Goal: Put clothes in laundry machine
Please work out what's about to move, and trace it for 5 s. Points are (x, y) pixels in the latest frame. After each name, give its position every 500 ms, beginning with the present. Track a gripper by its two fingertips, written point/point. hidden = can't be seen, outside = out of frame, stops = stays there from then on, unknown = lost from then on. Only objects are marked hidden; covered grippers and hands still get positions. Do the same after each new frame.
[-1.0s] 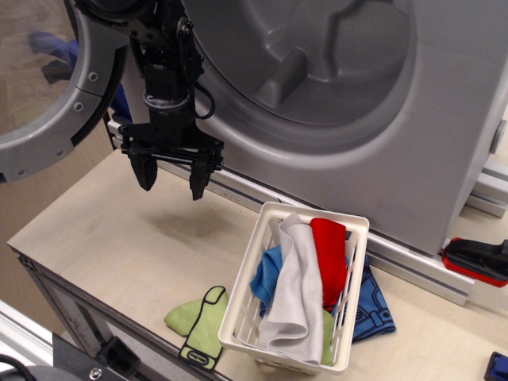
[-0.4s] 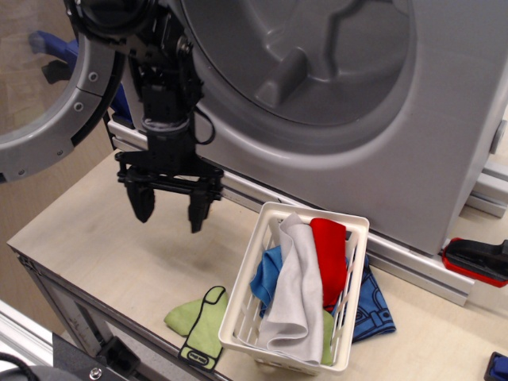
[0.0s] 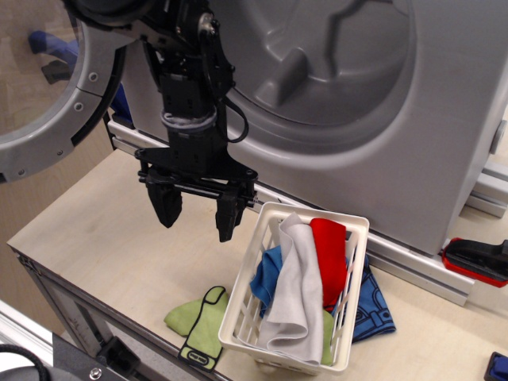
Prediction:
light grey cloth: (295, 295) (295, 295) (295, 295) (302, 302) (308, 310) (301, 314) (294, 317) (289, 273) (275, 175) (239, 137) (263, 132)
plain red cloth: (329, 260) (329, 260) (329, 260) (333, 264) (337, 268) (331, 270) (324, 271) (318, 208) (307, 103) (264, 70) (288, 70)
plain green cloth: (321, 333) (321, 333) (321, 333) hidden hidden hidden hidden (299, 303) (288, 202) (251, 159) (273, 150)
plain blue cloth: (294, 286) (294, 286) (294, 286) (297, 286) (300, 286) (299, 291) stops
black robot gripper: (168, 227)/(224, 241) (213, 244)/(277, 245) (250, 276)/(314, 259) (277, 295)/(330, 270) (305, 314)/(346, 281) (297, 313)/(330, 291) (289, 313)/(314, 302) (287, 242)/(313, 233) (271, 142)/(298, 134) (232, 106)/(258, 99) (259, 100)/(283, 92)

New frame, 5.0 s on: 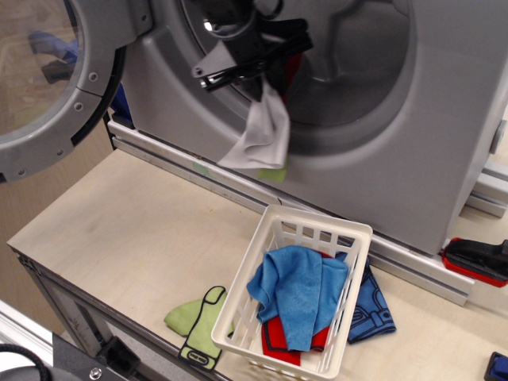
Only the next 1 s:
light grey cloth: (263, 132) (316, 107) (334, 97)
plain red cloth: (288, 70) (343, 50) (364, 46)
plain green cloth: (273, 150) (319, 121) (333, 111)
black robot gripper: (259, 100)/(283, 92) (314, 80)/(337, 70) (332, 75)/(358, 63)

